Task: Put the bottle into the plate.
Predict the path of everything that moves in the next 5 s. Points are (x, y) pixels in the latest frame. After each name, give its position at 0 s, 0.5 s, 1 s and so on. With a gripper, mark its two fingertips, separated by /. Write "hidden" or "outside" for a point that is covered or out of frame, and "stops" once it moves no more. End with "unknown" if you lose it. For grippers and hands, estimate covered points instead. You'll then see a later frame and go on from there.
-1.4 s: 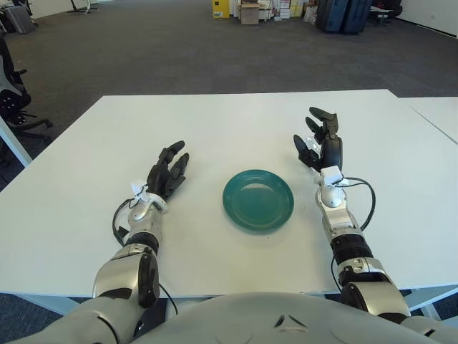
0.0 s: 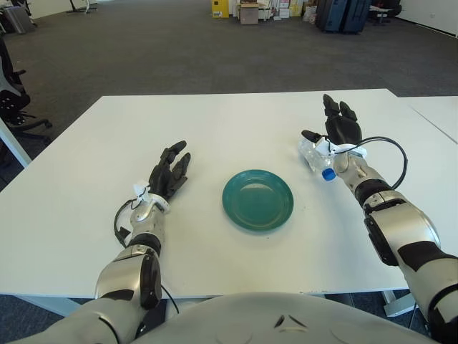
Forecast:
clear plastic bottle with blue cap: (317, 158) (317, 158) (317, 158) (317, 158) (317, 158) (318, 158) (323, 158) (313, 147) (299, 132) (287, 123) (276, 119)
right gripper: (302, 133)/(325, 95) (300, 142)/(322, 109) (296, 152)/(318, 124) (294, 158)/(316, 130) (292, 161)/(313, 131) (291, 165)/(310, 133) (294, 166)/(302, 144) (286, 155)/(290, 133) (274, 143)/(273, 118) (262, 140)/(256, 111) (252, 142)/(242, 110)

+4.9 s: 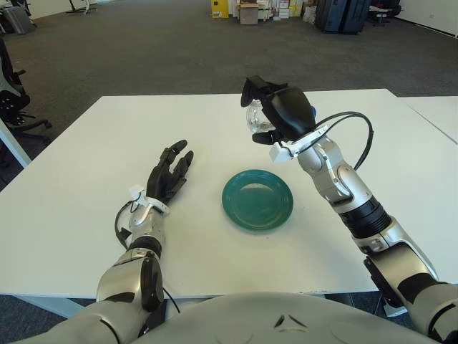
clear plastic bottle with blue cap: (278, 115) (271, 135) (258, 166) (255, 168) (255, 172) (253, 184) (253, 193) (254, 195) stops
right gripper: (253, 138)/(243, 105) (248, 158)/(236, 128) (237, 188)/(224, 158) (234, 190)/(222, 160) (233, 189)/(221, 157) (229, 187)/(214, 141) (228, 185)/(211, 128) (229, 176)/(215, 115) (263, 102)/(286, 44) (293, 102)/(305, 70) (297, 112)/(300, 90)

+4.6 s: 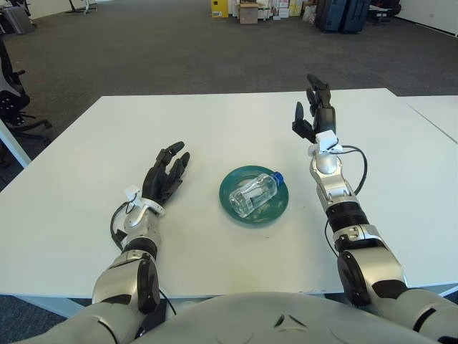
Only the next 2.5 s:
right gripper: (298, 102)/(308, 75) (297, 116)/(300, 96) (296, 137)/(297, 125) (297, 146)/(294, 135) (300, 148)/(295, 138) (304, 148)/(298, 138)

